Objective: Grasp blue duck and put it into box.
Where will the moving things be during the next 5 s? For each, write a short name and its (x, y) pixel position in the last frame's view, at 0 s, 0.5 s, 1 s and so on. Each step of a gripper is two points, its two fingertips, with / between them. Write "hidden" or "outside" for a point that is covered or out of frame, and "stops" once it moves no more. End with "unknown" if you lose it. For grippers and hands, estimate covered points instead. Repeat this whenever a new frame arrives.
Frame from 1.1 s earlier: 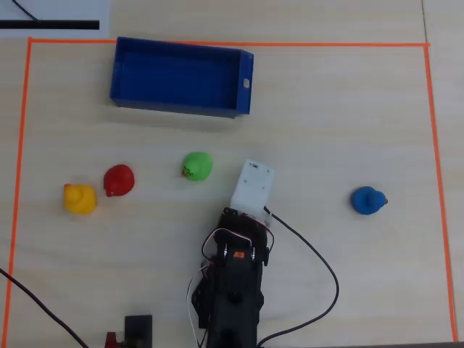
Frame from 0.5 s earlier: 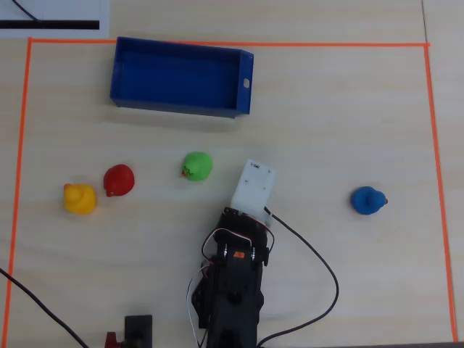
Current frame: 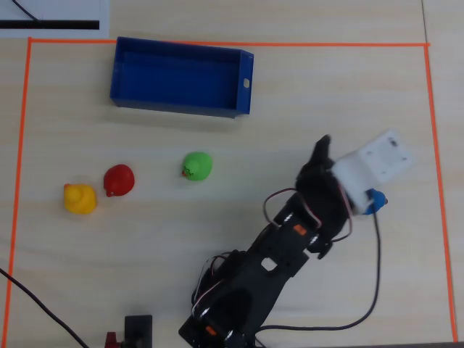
blue rubber duck: (368, 201) (368, 201) (368, 201) (368, 201) (369, 201) (372, 194) (352, 154) (244, 93) (194, 77) (173, 92) (173, 92)
black robot gripper: (328, 136)/(364, 171) (420, 143)/(438, 192) (399, 169)/(409, 216) (386, 172)/(396, 217) (365, 176)/(378, 214) (369, 180)/(379, 206) (347, 146)/(360, 164) (236, 84)/(255, 95) (205, 65)/(229, 76) (221, 103)/(244, 113) (235, 166)/(247, 172)

